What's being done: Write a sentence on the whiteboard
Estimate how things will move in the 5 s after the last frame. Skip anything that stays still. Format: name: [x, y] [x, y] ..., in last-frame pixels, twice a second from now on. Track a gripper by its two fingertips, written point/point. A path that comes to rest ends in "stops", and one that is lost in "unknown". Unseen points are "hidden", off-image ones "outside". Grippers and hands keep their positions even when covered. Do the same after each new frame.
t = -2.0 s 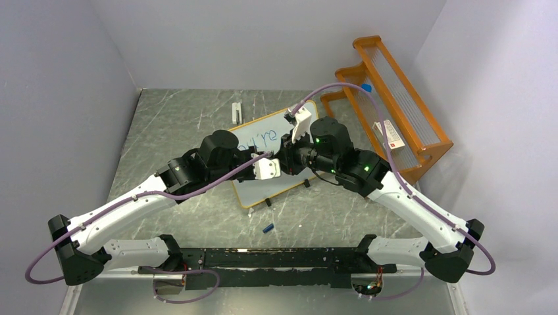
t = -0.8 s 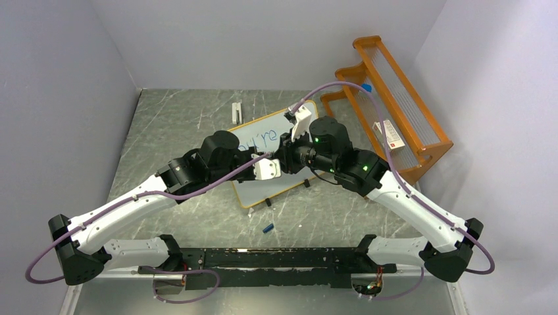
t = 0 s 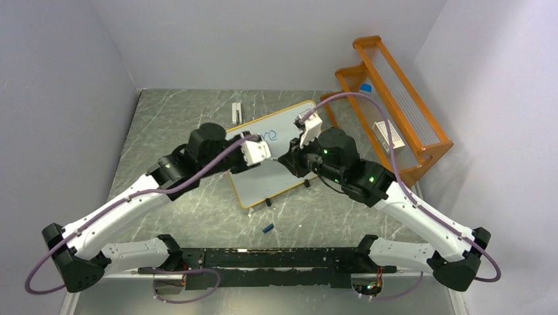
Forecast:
white marker pen: [279, 159] [292, 154] [297, 147] [297, 147] [297, 148] [298, 149] [295, 153] [277, 166] [259, 180] [247, 182] [246, 183]
robot's left gripper: [253, 142]/[257, 156] [226, 123]/[237, 135] [238, 125]/[244, 133] [246, 132]/[246, 132] [239, 132]/[240, 132] stops
robot's right gripper: [280, 158]/[282, 157] [295, 152]/[297, 151] [299, 146]/[301, 145] [298, 146]/[300, 145] [297, 148]/[299, 147] [299, 147]/[301, 146] [296, 150]/[298, 149] [287, 154]/[288, 153] [258, 180]/[260, 178] [246, 181]/[248, 180] [242, 181]/[244, 179]

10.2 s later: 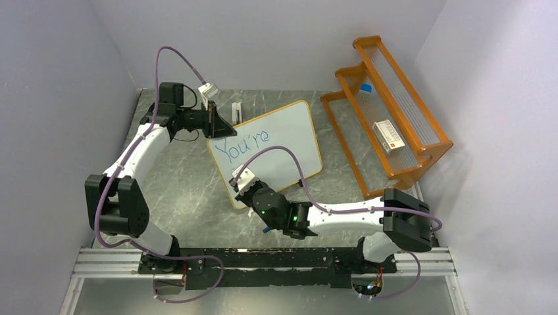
white marker pen: [240, 181] [240, 180] [240, 179] [241, 178] [244, 178] [246, 178] [249, 177] stops
robot's right gripper: [239, 178]/[241, 176] [239, 177]/[241, 176] [240, 176]/[242, 175] [242, 175]/[244, 174] [247, 175]/[248, 173] [249, 177]/[251, 176] [250, 176]/[252, 175] stops

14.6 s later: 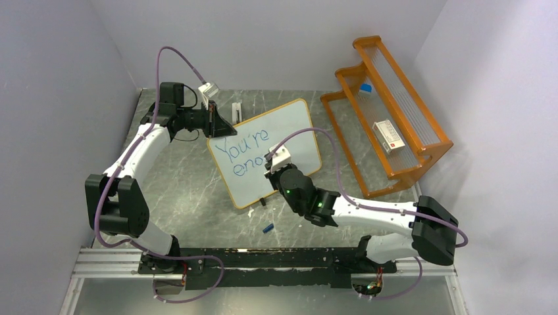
robot's right gripper: [269, 163]/[271, 161] [269, 164]/[270, 163] [271, 167]/[273, 166] [273, 168]/[275, 167] [274, 164]/[276, 163] [274, 162]/[276, 161] [272, 159]/[274, 158] [274, 162]/[276, 161] [275, 164]/[277, 163] [278, 167]/[280, 166] [284, 162]/[286, 161]

